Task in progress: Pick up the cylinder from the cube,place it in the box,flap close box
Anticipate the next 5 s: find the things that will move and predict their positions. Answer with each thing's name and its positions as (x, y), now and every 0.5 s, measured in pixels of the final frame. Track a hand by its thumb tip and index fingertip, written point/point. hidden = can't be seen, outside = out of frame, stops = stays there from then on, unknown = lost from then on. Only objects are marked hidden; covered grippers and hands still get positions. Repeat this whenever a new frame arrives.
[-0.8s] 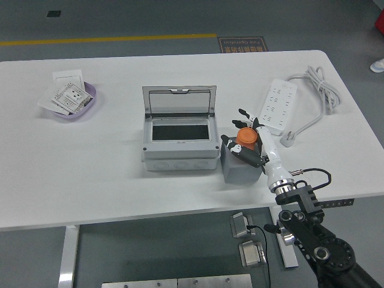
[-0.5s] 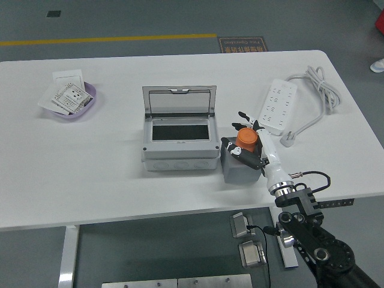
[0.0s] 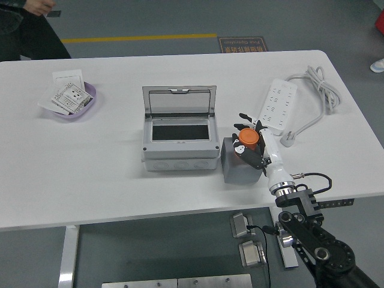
orange cylinder: (246, 143) (245, 140) (243, 133) (227, 117) (201, 117) (197, 124) (195, 127) (191, 127) (187, 129) (175, 136) (172, 137)
white and black robot hand: (234, 135)/(240, 115) (234, 132)/(235, 114) (233, 125)/(229, 109) (212, 112)/(207, 100) (187, 119)/(179, 105) (181, 125)/(173, 113) (177, 125)/(170, 116) (172, 125)/(165, 117) (160, 131)/(159, 110) (155, 132)/(159, 107) (164, 104)/(170, 76)
human hand on the left: (55, 4)/(51, 10) outside outside outside outside (71, 28)/(68, 35) (99, 19)/(97, 24) (107, 35)/(111, 38) (107, 45)/(110, 47) (108, 48)/(110, 50) (108, 51)/(110, 53)
human hand on the right: outside outside (182, 32)/(185, 34) (218, 51)/(223, 54) (213, 40)/(214, 43) (189, 70)/(195, 74) (178, 100)/(190, 104) (179, 102)/(190, 106) (179, 101)/(190, 107) (180, 102)/(191, 108) (180, 107)/(191, 110)

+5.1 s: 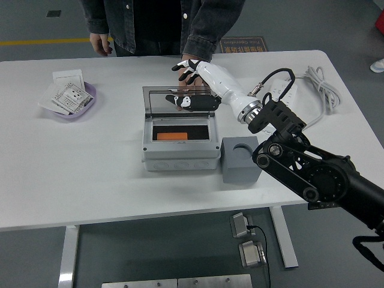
transparent hinged box lid: (179, 101) (179, 101) (179, 102) (180, 112) (180, 127) stops
white and black robot hand: (166, 97)/(172, 69) (168, 86)/(176, 61) (175, 103)/(183, 80) (171, 120)/(175, 94) (178, 134)/(181, 108) (209, 116)/(216, 91) (261, 106)/(267, 98) (314, 95)/(307, 102) (338, 84)/(325, 86) (342, 78)/(328, 75) (331, 78)/(321, 76)
human hand on the left: (107, 52)/(110, 53) (107, 55)/(110, 56) (107, 54)/(109, 56) (109, 49)/(111, 51) (112, 37)/(114, 40) outside outside outside outside outside outside
human hand on the right: (180, 109)/(191, 110) (180, 110)/(191, 111) (180, 109)/(191, 110) (180, 106)/(191, 108) (176, 98)/(186, 99) (156, 62)/(167, 63) outside outside outside outside outside

